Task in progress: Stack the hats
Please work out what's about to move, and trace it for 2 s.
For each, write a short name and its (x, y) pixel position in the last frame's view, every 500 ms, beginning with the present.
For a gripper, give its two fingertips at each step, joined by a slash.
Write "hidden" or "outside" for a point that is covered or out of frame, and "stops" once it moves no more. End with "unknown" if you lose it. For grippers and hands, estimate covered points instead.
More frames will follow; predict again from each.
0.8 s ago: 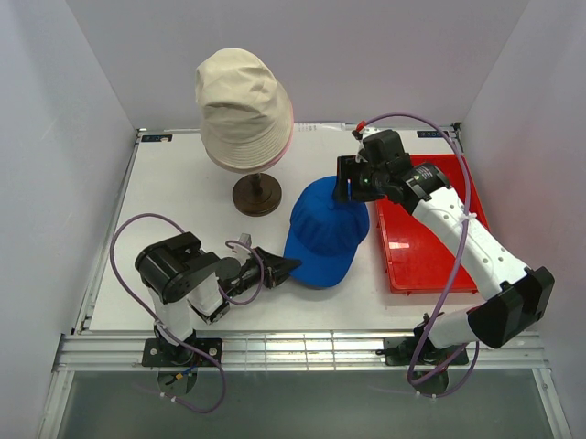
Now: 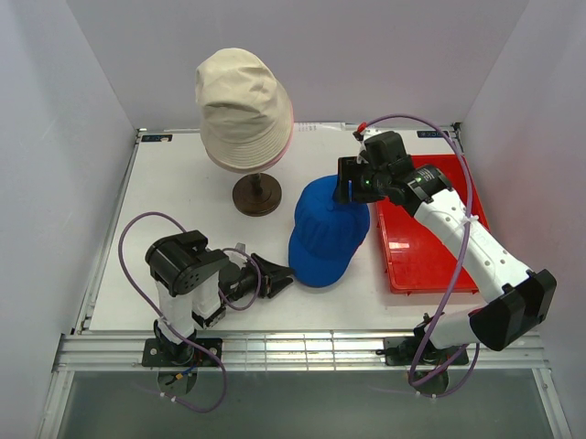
left gripper: (293, 271)/(293, 280) (296, 262)/(294, 270) (292, 245)/(288, 251) (278, 218)/(273, 225) (271, 203)/(265, 214)
right gripper: (335, 201)/(350, 203) (336, 194)/(353, 197) (337, 184)/(359, 190) (345, 183)/(372, 192) (354, 193)/(383, 204)

